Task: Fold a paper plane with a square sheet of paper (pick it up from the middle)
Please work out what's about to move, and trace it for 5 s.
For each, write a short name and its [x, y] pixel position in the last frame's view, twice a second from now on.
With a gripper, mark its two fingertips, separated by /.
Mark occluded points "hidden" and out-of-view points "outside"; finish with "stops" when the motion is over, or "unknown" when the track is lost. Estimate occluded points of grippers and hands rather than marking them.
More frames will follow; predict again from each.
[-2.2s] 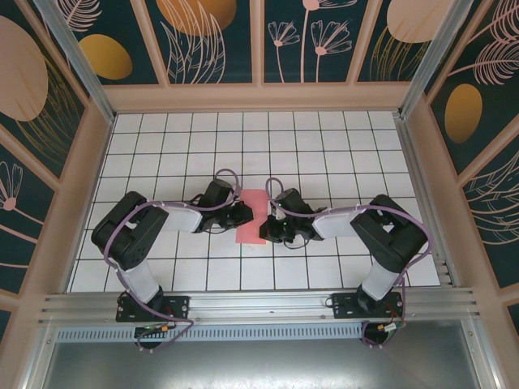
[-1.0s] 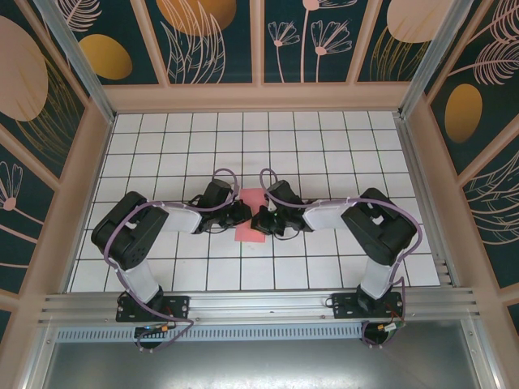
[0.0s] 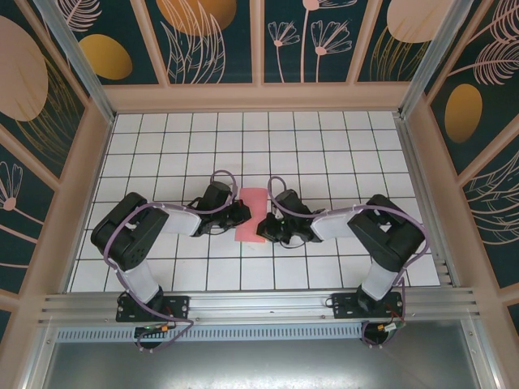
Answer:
robot's right gripper: [258, 233]/[259, 234] [267, 242]/[268, 243] [267, 224]/[273, 227] [262, 222]/[267, 225] [260, 221]/[264, 225] [259, 219]/[264, 223] [259, 212]/[265, 216] [260, 210]/[266, 214] [258, 211]/[263, 215] [257, 219]/[263, 223] [258, 218]/[263, 223]

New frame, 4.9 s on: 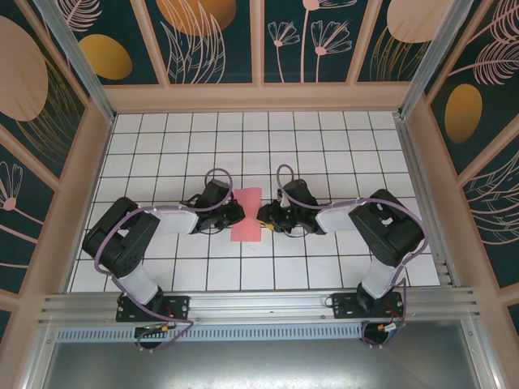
pink folded paper: [247, 214] [246, 214] [245, 214] [257, 208] [288, 193] [295, 192] [286, 200] [278, 209] [274, 213] stops
robot's left gripper: [241, 215]/[242, 214] [240, 215]/[241, 214] [239, 215]/[241, 214] [233, 204]/[238, 202] [210, 199]/[217, 195] [185, 201]/[193, 195] [188, 219]/[199, 213] [195, 229]/[207, 224] [208, 228]/[219, 223] [236, 201]/[244, 197] [260, 188]/[266, 184]
robot's right gripper: [257, 218]/[262, 222] [255, 217]/[261, 222] [252, 215]/[257, 219] [254, 219]/[254, 219] [277, 189]/[278, 189] [283, 211]/[285, 211] [261, 211]/[271, 212] [277, 217]/[281, 219] [275, 231]/[279, 233] [263, 232]/[267, 236] [291, 208]/[297, 212]

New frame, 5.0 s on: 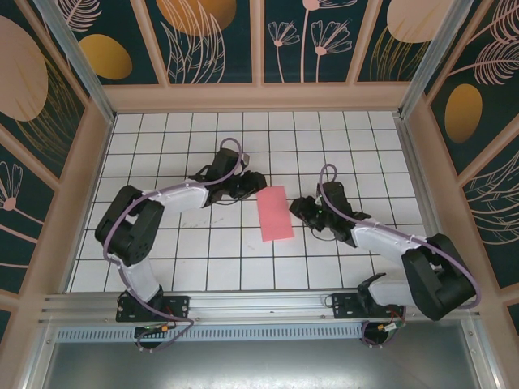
robot's left gripper: [260, 187]/[266, 184] [260, 194]/[265, 192] [258, 195]/[264, 193] [258, 197]/[264, 194] [258, 197]/[264, 194] [257, 196]/[266, 193] [255, 200]/[267, 201] [270, 233]/[285, 245] [269, 228]/[281, 240] [274, 232]/[274, 232] [271, 221]/[272, 221]
robot's right gripper: [291, 207]/[296, 212] [288, 217]/[295, 222] [286, 217]/[294, 222] [285, 210]/[292, 216] [285, 211]/[291, 217] [282, 210]/[284, 211] [278, 212]/[280, 215] [277, 212]/[278, 213] [277, 212]/[279, 215] [279, 213]/[281, 215] [288, 205]/[294, 211]

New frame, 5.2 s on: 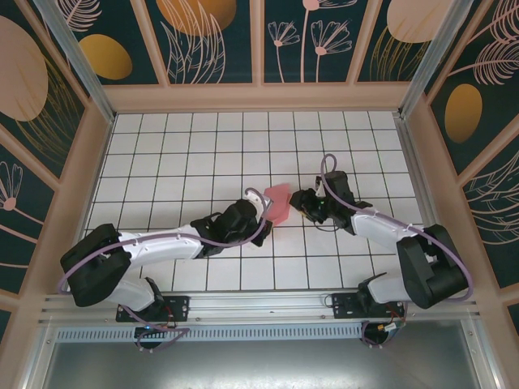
robot's left gripper: [270, 223]/[271, 223] [273, 229]/[273, 229] [275, 229]/[276, 229] [274, 227]/[277, 229] [274, 226]/[286, 237] [271, 232]/[281, 244] [275, 234]/[279, 238] [278, 237]/[278, 238] stops
robot's right gripper: [290, 201]/[297, 207] [287, 195]/[291, 198] [290, 196]/[300, 204] [279, 204]/[284, 210] [277, 201]/[281, 206] [277, 202]/[281, 207] [278, 204]/[282, 209] [279, 206]/[283, 211] [290, 201]/[297, 207] [289, 197]/[292, 199] [279, 200]/[282, 201]

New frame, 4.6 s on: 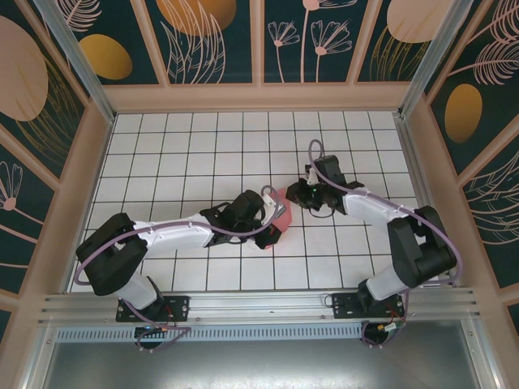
robot's left gripper: [281, 235]/[281, 235] [281, 238]/[281, 238] [276, 233]/[276, 233] [272, 229]/[272, 229] [268, 225]/[268, 225] [265, 225]/[266, 225] stops
robot's right gripper: [286, 196]/[289, 198] [279, 202]/[282, 203] stops

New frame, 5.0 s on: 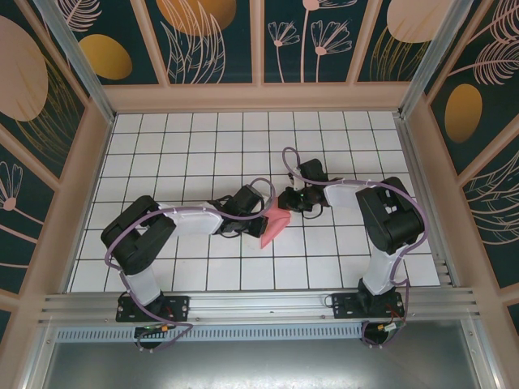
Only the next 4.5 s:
robot's right gripper: [279, 205]/[283, 206] [279, 205]/[283, 206] [279, 205]/[283, 206] [291, 192]/[294, 193] [268, 238]/[269, 239] [262, 242]/[263, 242] [262, 243]/[264, 244] [262, 243]/[263, 244] [265, 235]/[266, 236] [268, 238]/[269, 239]

